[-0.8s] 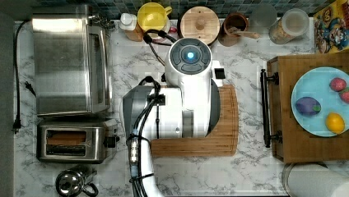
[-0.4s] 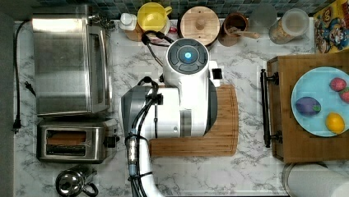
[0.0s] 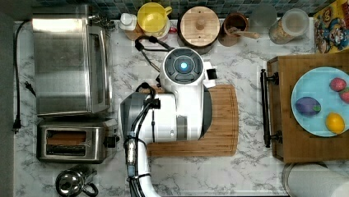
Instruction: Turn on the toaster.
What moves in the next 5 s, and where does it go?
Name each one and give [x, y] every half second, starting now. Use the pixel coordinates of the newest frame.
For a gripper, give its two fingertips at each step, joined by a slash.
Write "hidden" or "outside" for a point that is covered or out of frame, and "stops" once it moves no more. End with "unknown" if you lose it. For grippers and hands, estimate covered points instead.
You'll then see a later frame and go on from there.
gripper: [176, 94]/[172, 92] [155, 107]/[150, 105] [130, 121]/[124, 120] [112, 147]/[106, 147] [101, 148]/[96, 148] [119, 144]/[113, 144] [126, 140]/[122, 140] [120, 142]/[115, 142] [119, 140]/[114, 140] [117, 142]/[113, 142] [119, 136]/[115, 136]

